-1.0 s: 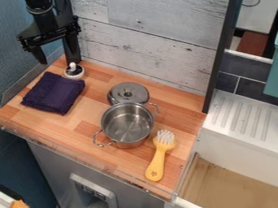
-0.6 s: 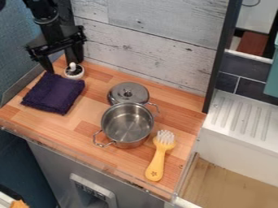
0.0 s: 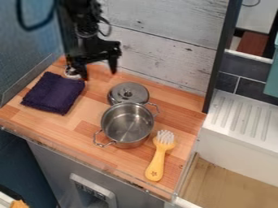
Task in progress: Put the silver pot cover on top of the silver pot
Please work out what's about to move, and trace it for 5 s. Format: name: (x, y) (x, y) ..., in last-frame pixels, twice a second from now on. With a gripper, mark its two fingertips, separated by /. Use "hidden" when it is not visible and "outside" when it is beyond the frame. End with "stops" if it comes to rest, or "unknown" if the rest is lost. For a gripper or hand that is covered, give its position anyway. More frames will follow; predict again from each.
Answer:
silver pot cover: (128, 95) (128, 95) (127, 95) (117, 93) (103, 90) (102, 76) (114, 82) (123, 104) (125, 119) (127, 121) (128, 120)
black robot gripper: (85, 80)/(114, 73) (106, 90)/(132, 86) (114, 94)/(134, 92) (111, 93)/(123, 91) (99, 89)/(109, 87) (97, 76)/(108, 74) (108, 82)/(119, 80) (116, 102)/(128, 101) (119, 117)/(130, 116) (119, 118)/(133, 116) (115, 115)/(137, 114)

